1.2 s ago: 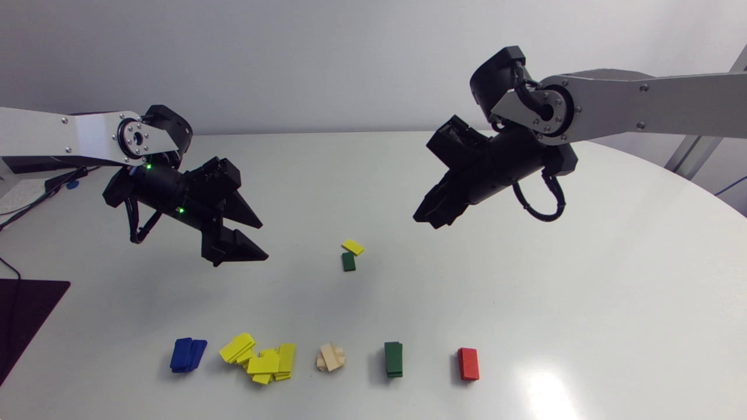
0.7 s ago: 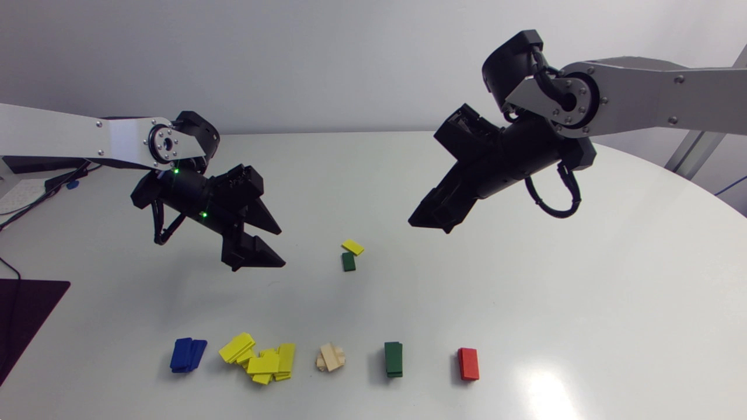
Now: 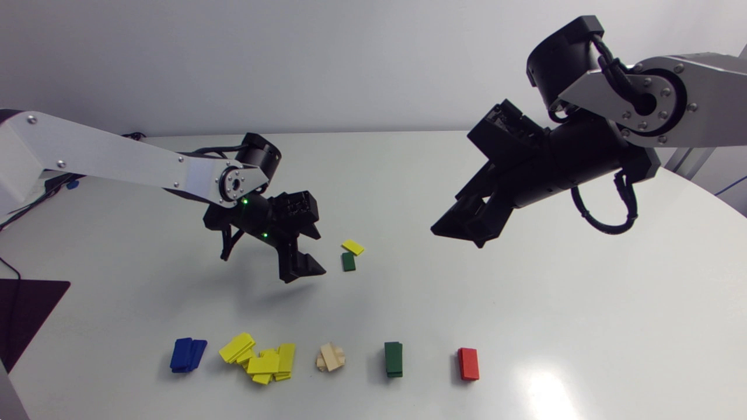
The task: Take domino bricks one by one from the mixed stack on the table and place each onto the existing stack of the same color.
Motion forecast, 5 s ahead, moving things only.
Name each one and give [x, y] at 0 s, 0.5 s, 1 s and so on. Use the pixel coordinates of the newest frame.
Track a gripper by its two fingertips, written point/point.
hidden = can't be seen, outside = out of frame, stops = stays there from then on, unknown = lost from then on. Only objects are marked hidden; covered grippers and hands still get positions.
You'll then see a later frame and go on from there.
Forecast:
green domino brick: [348, 261] [348, 261] [348, 261] [348, 261] [348, 261] [348, 261] [348, 261] [347, 268] [355, 278] [370, 301] [384, 329]
robot's left gripper: [320, 241]/[324, 280] [334, 251]/[340, 289] [341, 247]/[347, 284] [343, 250]/[349, 285] [349, 251]/[355, 285] [349, 254]/[354, 287] [348, 258]/[352, 286] [347, 265]/[349, 281] [346, 253]/[348, 271] [367, 305]/[369, 328] [386, 324]/[389, 349]
robot's right gripper: [430, 237]/[457, 202] [436, 240]/[463, 204] [445, 246]/[472, 210] [451, 247]/[479, 211] [455, 250]/[483, 214] [458, 249]/[485, 213] [459, 255]/[486, 219] [459, 257]/[486, 220] [462, 259]/[489, 222] [472, 275]/[499, 237] [479, 275]/[506, 235]

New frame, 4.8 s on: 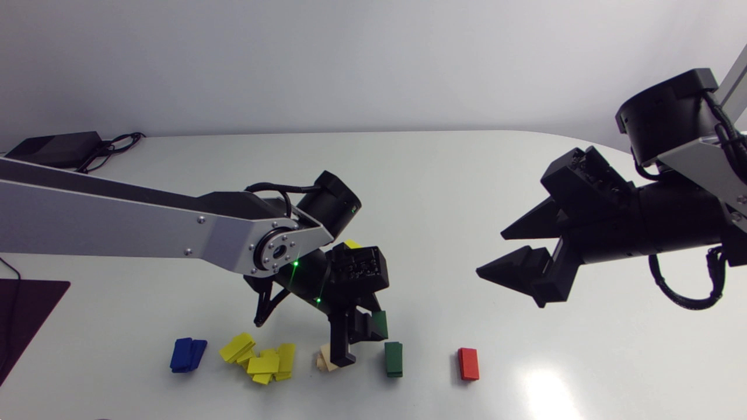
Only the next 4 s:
green domino brick: [378, 324] [393, 335] [396, 345] [392, 355] stops
robot's left gripper: [378, 318]/[380, 343] [393, 328]/[395, 355] [392, 341]/[395, 370] [388, 346]/[391, 375] [389, 353]/[392, 382] [392, 351]/[395, 379] [391, 348]/[394, 376] [391, 345]/[395, 379] [392, 328]/[399, 381]

